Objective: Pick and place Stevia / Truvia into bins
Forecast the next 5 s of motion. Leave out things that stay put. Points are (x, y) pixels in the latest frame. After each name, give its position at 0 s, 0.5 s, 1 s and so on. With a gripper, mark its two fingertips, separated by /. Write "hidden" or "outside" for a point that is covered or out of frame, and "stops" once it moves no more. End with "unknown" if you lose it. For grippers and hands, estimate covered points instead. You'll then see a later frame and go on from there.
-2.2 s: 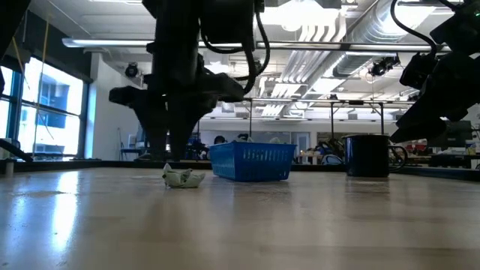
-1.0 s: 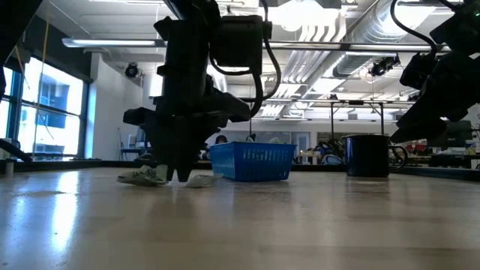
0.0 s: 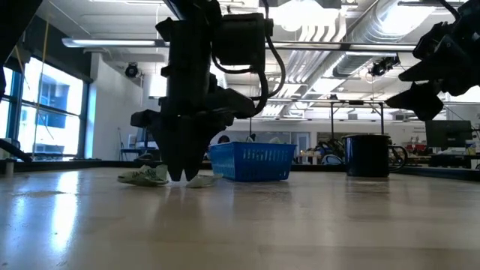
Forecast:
green sweetener packet: (203, 181) (204, 180) (205, 180) (206, 180) (210, 180) (213, 181) (213, 181) (213, 180) (235, 160) (257, 140) hidden
robot's left gripper: (174, 180)/(190, 181) (173, 180)/(190, 181) (177, 180)/(194, 181) (188, 180)/(205, 180) (201, 168)/(219, 166) (217, 162)/(233, 160) (206, 175)/(228, 173) (210, 191)/(215, 192) (255, 115)/(257, 115) (250, 138)/(262, 138) (169, 123)/(160, 122)
robot's right gripper: (400, 77)/(385, 101) (404, 86)/(388, 107) (390, 34)/(371, 63) (392, 45)/(372, 74) stops

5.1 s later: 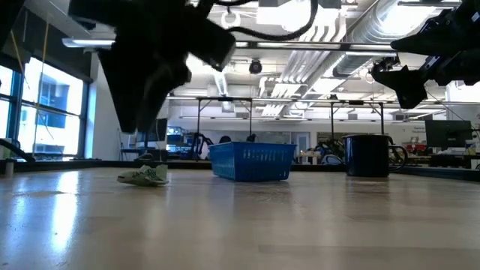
green sweetener packet: (141, 178) (141, 178) (141, 178) (134, 178) (136, 177) (224, 126) hidden hidden hidden hidden hidden
green sweetener packet: (151, 174) (151, 174) (151, 174) (142, 175) (142, 175) (141, 179) (140, 179) (146, 177) (170, 170) hidden (311, 173)
blue plastic basket: (252, 161) (252, 161) (252, 161) (252, 161) (252, 161) (252, 161) (252, 161) (252, 161) (255, 161) (271, 161) (272, 161)
robot's left gripper: (148, 132)/(133, 133) (169, 116)/(163, 109) (156, 153)/(137, 152) (156, 176)/(141, 178) (152, 179)/(149, 179) (246, 94)/(246, 94) (218, 99)/(228, 92) (134, 169)/(139, 171) (180, 174)/(181, 174) (252, 105)/(254, 104) (268, 129)/(281, 124)

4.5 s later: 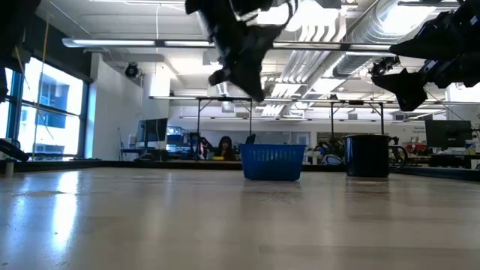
robot's left gripper: (257, 103)/(259, 102) (270, 123)/(285, 117) (302, 124)/(319, 116) (271, 59)/(282, 51) (243, 35)/(250, 28) (189, 40)/(191, 37) (137, 40)/(138, 37) (131, 37)/(132, 34) (129, 45)/(131, 42) stops
robot's right gripper: (390, 53)/(372, 80) (391, 52)/(372, 79) (391, 48)/(372, 76) (380, 49)/(367, 74) (362, 39)/(360, 66) (347, 42)/(351, 65) (326, 19)/(330, 51) (347, 86)/(344, 91) (333, 158)/(326, 155) (314, 180)/(311, 177) (314, 179)/(313, 177)

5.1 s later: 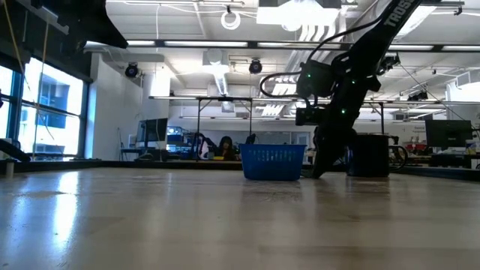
green sweetener packet: (311, 173) (325, 173) (299, 112) (272, 119) hidden hidden hidden hidden hidden hidden hidden
robot's right gripper: (313, 179)/(313, 178) (328, 179)/(327, 179) (303, 119)/(303, 119) (267, 128)/(267, 128) (267, 139)/(266, 139) (258, 132)/(257, 132) (258, 132)/(257, 132) (258, 132)/(258, 132) (259, 132)/(258, 133) (261, 134)/(261, 134) (262, 134)/(263, 136)

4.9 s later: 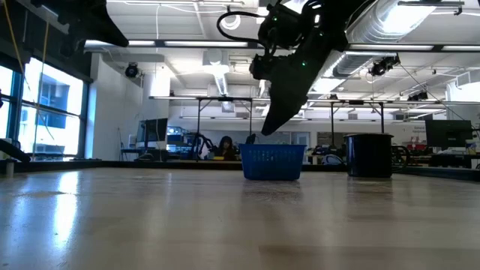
robot's right gripper: (261, 134)/(262, 135) (262, 133)/(263, 135) (267, 134)/(267, 137) (267, 134)/(267, 137) (267, 135)/(267, 137) (267, 134)/(267, 137) (266, 100)/(263, 107) (276, 90)/(274, 95) (280, 77)/(276, 85) (310, 49)/(304, 59) (339, 44)/(331, 55)

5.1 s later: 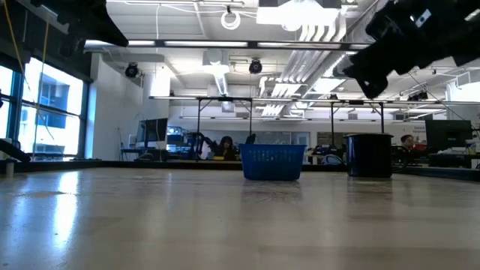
robot's left gripper: (128, 46)/(129, 43) (128, 46)/(129, 43) (127, 47)/(129, 43) (127, 47)/(129, 43) (127, 47)/(129, 43) (127, 47)/(129, 43) (127, 47)/(129, 43) (127, 47)/(129, 43) (127, 47)/(129, 43) (122, 51)/(123, 47) (121, 74)/(121, 72)
robot's right gripper: (346, 54)/(339, 66) (368, 83)/(360, 92) (388, 72)/(377, 82) (392, 55)/(380, 66) stops

